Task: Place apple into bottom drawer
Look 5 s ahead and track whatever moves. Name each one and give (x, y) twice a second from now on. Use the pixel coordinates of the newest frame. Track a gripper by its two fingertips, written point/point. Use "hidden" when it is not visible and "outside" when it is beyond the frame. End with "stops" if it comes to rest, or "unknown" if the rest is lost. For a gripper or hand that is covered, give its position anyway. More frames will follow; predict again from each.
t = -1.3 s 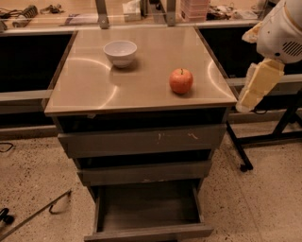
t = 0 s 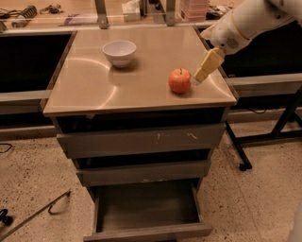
red apple: (180, 81) (180, 81) (180, 81) (180, 81) (180, 81) (180, 81) (179, 81) (179, 90) (180, 99) (179, 116) (177, 149)
robot gripper: (195, 82)/(201, 35) (185, 85)/(194, 40) (180, 90)/(189, 48) (177, 94)/(184, 57) (175, 91)/(178, 65) (173, 89)/(174, 70) (173, 91)/(174, 69) (173, 101)/(174, 77) (174, 112)/(173, 85) (174, 130)/(172, 102) (172, 164)/(170, 136)

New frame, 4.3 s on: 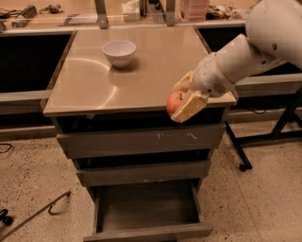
red apple: (180, 105) (178, 138) (177, 175) (178, 178) (178, 188) (173, 193) (171, 199) (170, 201) (169, 207) stops
robot gripper: (175, 119)/(173, 90) (173, 153)/(171, 125) (172, 190)/(171, 163) (173, 192)/(171, 166) (174, 201)/(171, 176) (170, 205)/(167, 182) (168, 210)/(165, 189) (167, 212)/(164, 190) (166, 218)/(164, 196) (165, 215)/(163, 194) (165, 216)/(164, 194)

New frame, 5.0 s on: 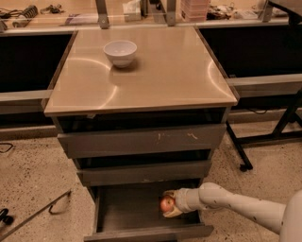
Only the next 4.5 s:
robot gripper: (165, 216)/(164, 194) (164, 214)/(163, 193) (162, 211)/(160, 191) (162, 212)/(160, 192) (161, 213)/(159, 194) (161, 214)/(159, 195) (161, 214)/(159, 195) (161, 212)/(159, 193) (164, 222)/(163, 185) (165, 222)/(164, 184)

